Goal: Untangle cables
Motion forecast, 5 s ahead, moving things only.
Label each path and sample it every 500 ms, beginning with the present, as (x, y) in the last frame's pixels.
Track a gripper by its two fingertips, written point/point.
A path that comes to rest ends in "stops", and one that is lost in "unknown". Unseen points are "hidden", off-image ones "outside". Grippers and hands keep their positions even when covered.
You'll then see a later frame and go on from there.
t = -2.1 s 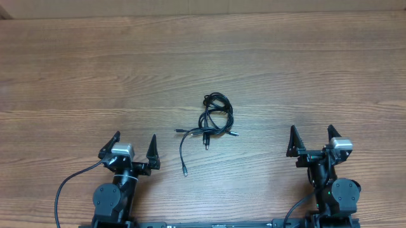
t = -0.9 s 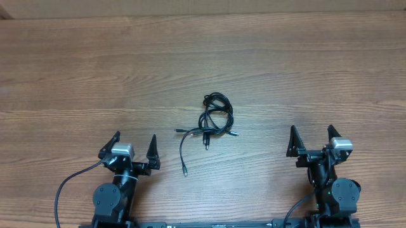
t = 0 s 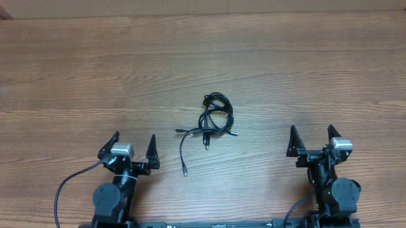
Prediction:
robot's left gripper: (120, 132)/(153, 135) (124, 134)/(157, 139) (124, 124)/(158, 131) (139, 100)/(172, 107) (180, 87)/(209, 102) (187, 96)/(212, 111) (200, 94)/(213, 120) (212, 79)/(214, 109) (215, 86)/(215, 115) (217, 85)/(217, 114) (219, 85)/(218, 112)

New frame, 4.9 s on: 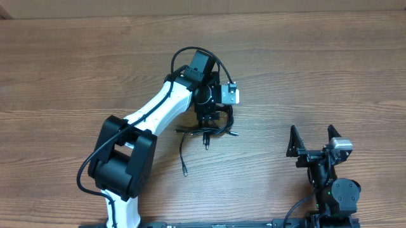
black cable bundle: (211, 122) (211, 122) (211, 123) (210, 121) (211, 120) (211, 119) (211, 119) (211, 119) (215, 107) (224, 79) (230, 66)
robot's left gripper: (218, 85)/(218, 114) (218, 90)/(217, 110) (214, 91)/(213, 111) (214, 105)/(214, 106) (215, 94)/(216, 104) (214, 94)/(214, 109) (215, 96)/(215, 106) (211, 94)/(211, 107) (211, 100)/(211, 101) (217, 73)/(217, 73) (214, 56)/(214, 56)

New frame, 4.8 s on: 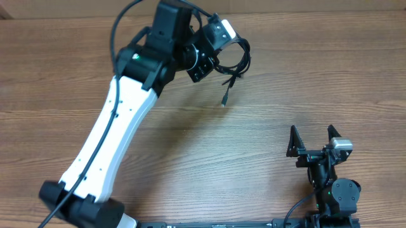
black cable bundle: (230, 61) (229, 74) (234, 94) (265, 118) (272, 129) (277, 136) (274, 134) (275, 133) (278, 133) (281, 131) (297, 136)
robot's left gripper: (217, 52)/(217, 53) (214, 65)/(214, 65) (223, 84)/(223, 84) (252, 108)/(252, 108) (262, 120)/(262, 120) (266, 124)/(266, 124) (268, 125)/(268, 125) (277, 130)/(277, 130) (285, 124)/(285, 124) stops
robot's right gripper: (295, 127)/(328, 126) (295, 126)/(328, 126) (295, 141)/(325, 139) (302, 152)/(335, 152) (302, 139)/(321, 137) (299, 141)/(304, 138) (295, 141)/(295, 141) (290, 145)/(290, 145) (285, 150)/(288, 147) (287, 148)/(287, 148) (322, 136)/(322, 136)

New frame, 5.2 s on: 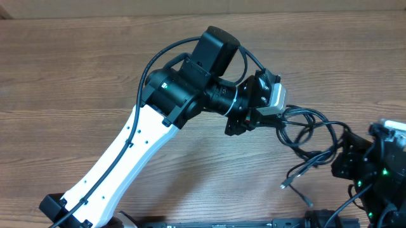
black cable bundle: (308, 139) (319, 142) (312, 140) (305, 132) (276, 144) (268, 146) (272, 143) (276, 144) (262, 141) (266, 132) (270, 124)
robot's left gripper: (285, 126)/(285, 126) (281, 125)/(281, 125) (256, 113)/(256, 113) (271, 132)/(271, 132) (274, 131)/(274, 132) (277, 123)/(277, 123) (284, 121)/(284, 122) (284, 135)/(284, 136) (285, 135)/(285, 135) (278, 90)/(279, 109) (269, 106)/(269, 112)
robot's right gripper: (349, 136)/(349, 136) (376, 148)/(376, 148) (382, 149)/(382, 149) (360, 124)/(361, 125) (314, 131)/(352, 131) (292, 151)/(329, 141) (282, 150)/(315, 133) (272, 136)/(295, 116) (265, 130)/(265, 130) (286, 118)/(286, 118) (284, 114)/(284, 114)

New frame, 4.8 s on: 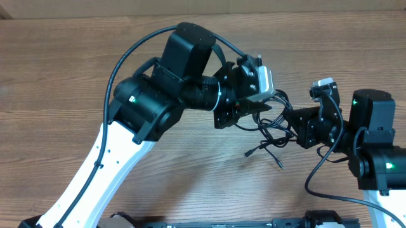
black cable bundle: (271, 124) (268, 125) (266, 125) (267, 121) (268, 117) (265, 115) (265, 112) (270, 109) (271, 108) stops
robot's left gripper: (269, 97)/(270, 107) (277, 114)/(277, 118) (273, 106)/(273, 114) (264, 97)/(267, 109) (260, 94)/(265, 104) (259, 92)/(264, 101) (275, 91)/(275, 91) (305, 88)/(305, 88) (297, 62)/(297, 61) (282, 48)/(282, 48) (303, 77)/(303, 77)
robot's right gripper: (286, 114)/(286, 114) (283, 114)/(283, 114) (280, 114)/(280, 114) (282, 112)/(282, 112) (285, 109)/(285, 109) (280, 107)/(280, 107) (283, 108)/(283, 108) (287, 108)/(287, 108) (290, 108)/(290, 108) (298, 114)/(298, 114) (290, 102)/(290, 102)

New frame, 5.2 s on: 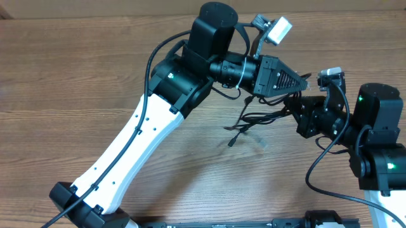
black cable bundle: (268, 111) (270, 109) (282, 94) (270, 82) (257, 79) (262, 83) (267, 88) (272, 93) (277, 97) (282, 102) (285, 106)
robot's left gripper: (305, 86)/(305, 86) (303, 54)/(303, 53) (303, 21)/(303, 21) (280, 7)/(280, 7) (287, 29)/(287, 29) (296, 36)/(296, 36) (312, 50)/(312, 50) (305, 48)/(306, 48) (318, 55)/(318, 55) (351, 73)/(351, 73) (334, 57)/(334, 57)
robot's right gripper: (287, 101)/(287, 101) (287, 112)/(287, 112) (295, 119)/(295, 119) (281, 115)/(304, 113) (279, 87)/(291, 88) (280, 75)/(286, 84) (289, 75)/(289, 75) (278, 78)/(285, 82) (278, 77)/(284, 79) (275, 74)/(275, 74) (269, 79)/(279, 87)

